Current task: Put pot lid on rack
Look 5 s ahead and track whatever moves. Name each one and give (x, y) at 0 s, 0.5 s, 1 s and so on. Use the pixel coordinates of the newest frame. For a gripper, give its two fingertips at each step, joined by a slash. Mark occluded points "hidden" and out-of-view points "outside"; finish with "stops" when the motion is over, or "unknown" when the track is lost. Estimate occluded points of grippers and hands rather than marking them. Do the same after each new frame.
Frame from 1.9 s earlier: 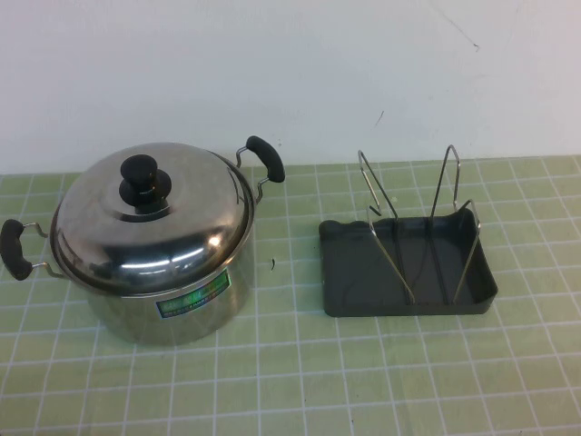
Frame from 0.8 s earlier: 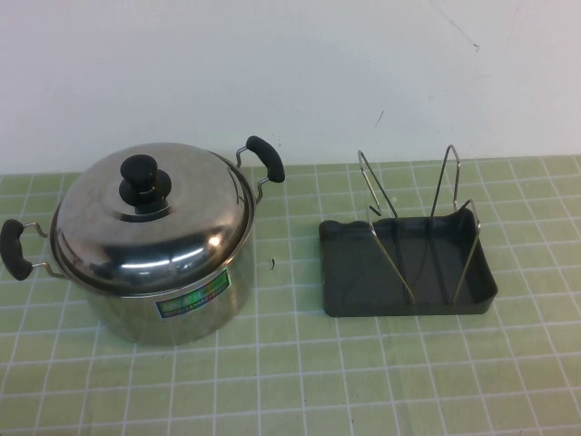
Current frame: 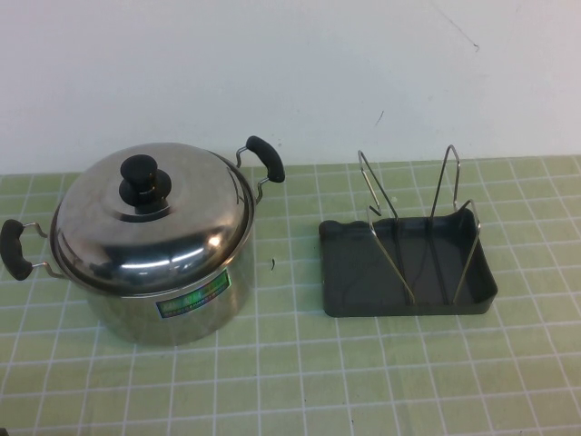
steel pot lid with black knob: (151, 216) (151, 216) (151, 216) (151, 216) (151, 216) (151, 216) (151, 216) (151, 216) (151, 216) (166, 146) (318, 94)
robot's left gripper: outside outside outside outside outside (31, 130)/(36, 131) (99, 114)/(159, 131) (125, 153)/(177, 164) (133, 160)/(162, 167) (120, 68)/(153, 75) outside

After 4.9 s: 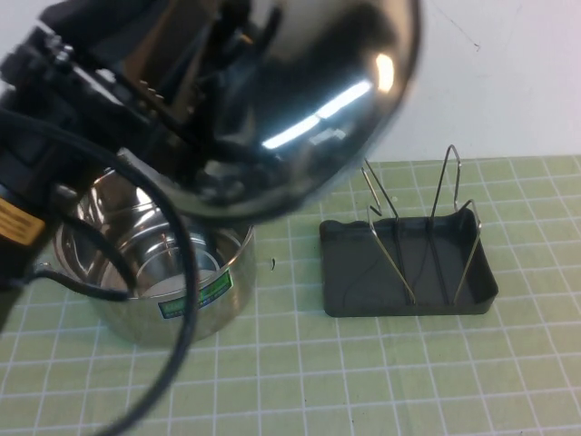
steel pot lid with black knob: (271, 77) (508, 159) (567, 200) (574, 200) (573, 180) (572, 160) (539, 140) (505, 119) (460, 143) (426, 165) (421, 184)
robot's left gripper: outside outside outside outside (552, 112)/outside (461, 127)/(518, 162) (404, 255)/(404, 255) (331, 329)/(331, 330) (209, 277)/(209, 278) (232, 330)/(233, 331) (234, 331)/(235, 331)
robot's right gripper: outside outside outside outside outside outside (531, 113)/(537, 110) (511, 106)/(518, 102) (422, 145)/(429, 142) (404, 152)/(411, 149) (393, 181)/(398, 179)

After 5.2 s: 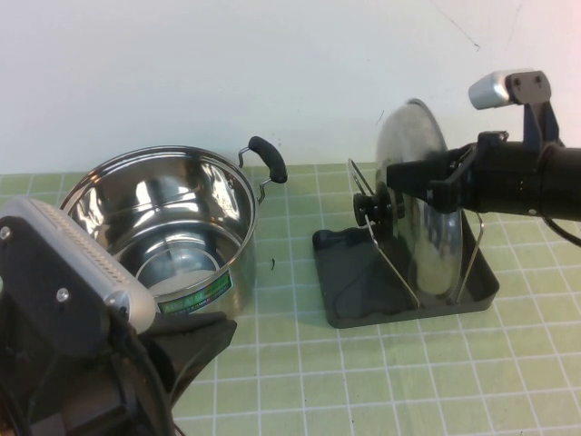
robot's left gripper: (234, 331)/(235, 331) (180, 276)/(180, 276) (54, 291)/(54, 292) (87, 283)/(87, 283) (165, 319)/(166, 319) (166, 319)/(166, 319) (108, 330)/(108, 330) outside outside outside outside
robot's right gripper: (393, 175)/(409, 171) (453, 30)/(481, 18) outside outside outside outside stops

